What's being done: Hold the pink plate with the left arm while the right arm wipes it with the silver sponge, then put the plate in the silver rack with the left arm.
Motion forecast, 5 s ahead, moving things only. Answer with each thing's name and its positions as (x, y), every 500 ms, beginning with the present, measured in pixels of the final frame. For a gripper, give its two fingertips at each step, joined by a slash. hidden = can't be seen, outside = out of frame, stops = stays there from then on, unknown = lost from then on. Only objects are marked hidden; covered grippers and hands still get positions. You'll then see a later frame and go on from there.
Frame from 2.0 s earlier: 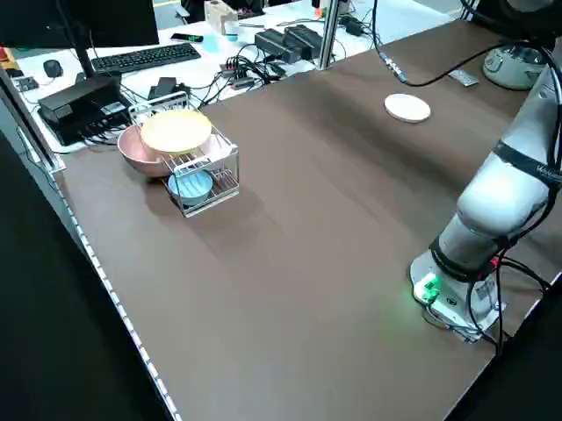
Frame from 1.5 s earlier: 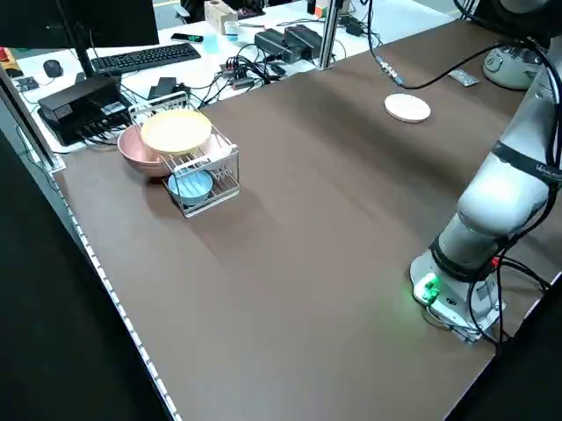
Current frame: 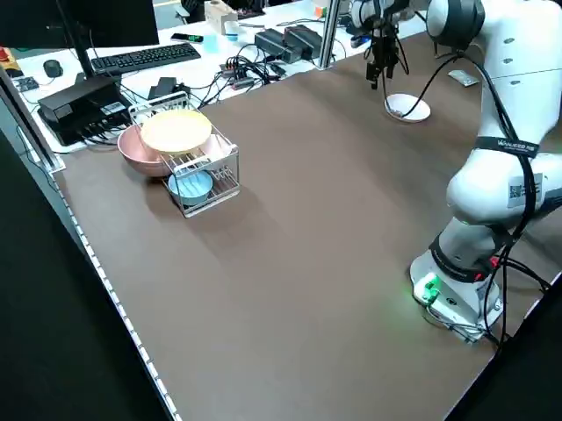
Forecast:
silver sponge: (464, 77) (464, 77) (464, 77) (464, 77) (459, 73) (446, 75) (430, 78) (422, 86) (418, 95) (414, 105) (412, 106)
left gripper: (374, 89)/(390, 77) (381, 103)/(396, 91) (387, 117)/(401, 105) (388, 120)/(400, 111) (390, 120)/(397, 112) (391, 117)/(396, 111) stops
right gripper: (460, 46)/(479, 39) (458, 62)/(477, 54) (456, 78)/(474, 70) (459, 79)/(471, 74) (456, 74)/(464, 70) (443, 74)/(450, 71) (427, 77)/(435, 73) (418, 84)/(426, 81) (415, 95)/(423, 91) (411, 105)/(419, 101) (409, 106)/(417, 102)

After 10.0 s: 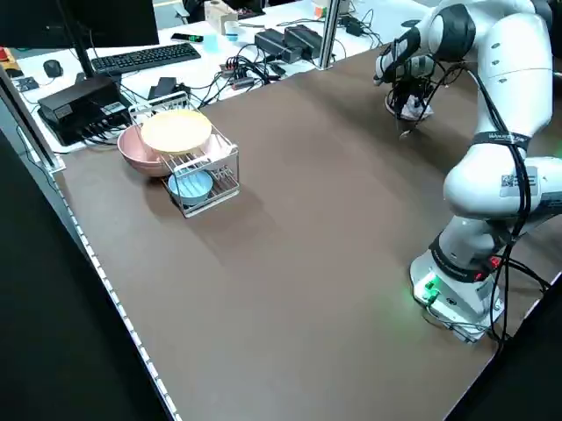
pale pink plate: (407, 106) (405, 103) (393, 88) (365, 70) (316, 60) (256, 71) (203, 82) (193, 94) (182, 107) (177, 117) (177, 123)
silver sponge: (417, 107) (444, 81) (462, 74) (471, 76) (472, 79) hidden hidden hidden hidden hidden hidden
left gripper: (392, 114)/(396, 110) (391, 111)/(395, 107) (380, 96)/(383, 92) (351, 78)/(354, 75) (297, 68)/(300, 64) (233, 77)/(237, 73) (177, 88)/(181, 84) (167, 105)/(171, 101) (156, 122)/(161, 118) (151, 134)/(157, 128) (152, 139)/(162, 131)
right gripper: (415, 107)/(422, 103) (440, 81)/(448, 78) (458, 74)/(466, 70) (468, 76)/(475, 72) (468, 79)/(476, 75) stops

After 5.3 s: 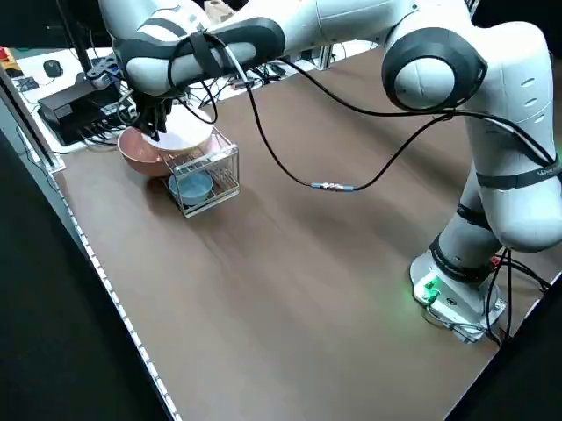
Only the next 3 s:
left gripper: (153, 141)/(164, 132) (155, 116)/(178, 101) (175, 89)/(206, 74) (222, 59)/(253, 52) (265, 32)/(295, 31) (290, 17)/(318, 17) outside
right gripper: (466, 80)/(476, 75) (464, 80)/(479, 74) (462, 76)/(480, 68) (461, 63)/(480, 55) (460, 55)/(479, 47) outside outside

